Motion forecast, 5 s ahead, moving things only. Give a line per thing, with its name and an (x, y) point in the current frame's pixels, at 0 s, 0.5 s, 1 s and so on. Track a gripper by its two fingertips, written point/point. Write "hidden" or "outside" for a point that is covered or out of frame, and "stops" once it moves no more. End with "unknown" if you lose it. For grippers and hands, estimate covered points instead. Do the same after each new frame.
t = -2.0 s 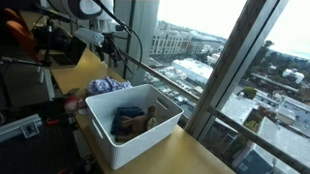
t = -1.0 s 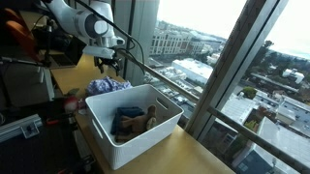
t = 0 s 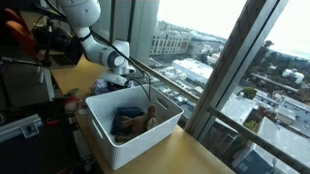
white plastic basket: (133, 124) (140, 129) (144, 131) stops
purple checkered garment: (112, 88) (117, 89) (119, 90) (121, 90) (122, 90) (122, 91) (122, 91) (123, 86) (124, 74) (132, 60) (148, 47)
beige cloth: (95, 90) (100, 91) (101, 91) (101, 91) (101, 91) (101, 91) (102, 91) (104, 84) (105, 64) (117, 38) (137, 7)
pink cloth: (91, 99) (99, 98) (102, 97) (102, 97) (102, 97) (102, 97) (102, 97) (102, 97) (104, 96) stops
brown plush animal: (138, 125) (143, 132) (145, 135) stops
folded dark blue cloth: (127, 120) (133, 125) (135, 128) stops
gripper: (123, 98)/(113, 95) (135, 98)/(131, 96) (141, 91)/(141, 91) (136, 76)/(133, 74) (119, 77)/(109, 73) (111, 90)/(98, 85) (109, 98)/(102, 95) (108, 83)/(106, 82) (109, 56)/(108, 55) (126, 13)/(125, 12) outside

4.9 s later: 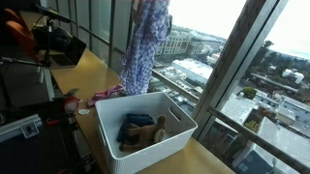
purple checkered garment: (144, 46) (169, 57) (165, 69) (147, 84) (134, 97) (135, 107) (139, 116) (137, 124) (135, 130) stops
beige cloth: (137, 7) hidden (151, 12) (136, 34) (117, 64) (123, 77) (132, 92) (130, 101) (131, 105) stops
gripper: outside outside outside (165, 4)/(162, 3) (134, 42)/(132, 40) (140, 61)/(139, 59) (155, 78)/(154, 76) (158, 78)/(152, 69) (154, 64)/(143, 52) (127, 63)/(115, 54) (123, 68)/(109, 64)

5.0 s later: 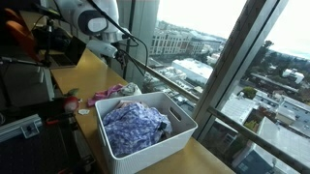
off-white towel: (127, 91) (127, 91) (127, 92) (127, 93) (127, 93) (125, 90) (124, 82) (145, 67) (163, 62) (151, 93) (140, 116)
pink cloth: (105, 95) (105, 95) (105, 95) (104, 97) (105, 96) (106, 94) (110, 93) (114, 93) (117, 93) stops
gripper: (123, 68)/(109, 64) (128, 79)/(115, 77) (134, 91)/(122, 89) (132, 98)/(121, 96) (130, 96)/(124, 95) (127, 89)/(125, 89) (128, 72)/(126, 71) (145, 47)/(143, 46) (175, 38)/(172, 37) (163, 73)/(161, 72) (146, 106)/(144, 104)

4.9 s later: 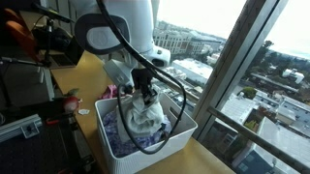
pink cloth: (117, 93) (117, 93) (117, 93) (117, 93) (117, 93) (117, 93) (118, 94) (121, 92) (125, 87) (152, 78) (173, 87)
gripper: (147, 103)/(145, 101) (151, 113)/(143, 105) (174, 79)/(159, 70) (145, 68)/(133, 61) (122, 73)/(111, 68) (114, 86)/(102, 81) (117, 94)/(107, 90) (118, 99)/(113, 97) (123, 84)/(122, 84) (149, 70)/(148, 69) (179, 79)/(178, 78)

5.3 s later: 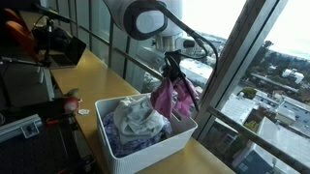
off-white towel: (139, 118) (134, 122) (129, 126) stops
pink cloth: (174, 98) (158, 107) (143, 116) stops
red plush radish: (71, 101) (71, 101) (71, 101) (71, 101) (71, 101) (71, 101) (71, 101) (71, 101) (72, 102) (74, 104) (78, 102)
gripper: (173, 88)/(172, 87) (149, 110)/(148, 109) (134, 115)/(133, 114) (147, 108)/(140, 102) (152, 87)/(140, 79) (111, 75)/(102, 69) (80, 81)/(73, 75) (75, 91)/(68, 84) (74, 100)/(67, 92) (82, 109)/(75, 101) (86, 108)/(82, 104)

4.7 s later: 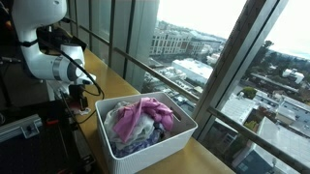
red plush radish: (75, 104) (80, 101) (98, 85) (125, 75) (155, 86) (156, 107) (153, 117) (154, 111) stops
gripper: (84, 110)/(77, 103) (87, 106)/(84, 103) (102, 90)/(101, 89) (136, 74)/(136, 74) (170, 85)/(170, 85) (157, 114)/(157, 114) (151, 127)/(149, 125) (160, 112)/(152, 104) (156, 85)/(145, 75) (137, 61)/(129, 51) (134, 61)/(127, 50)

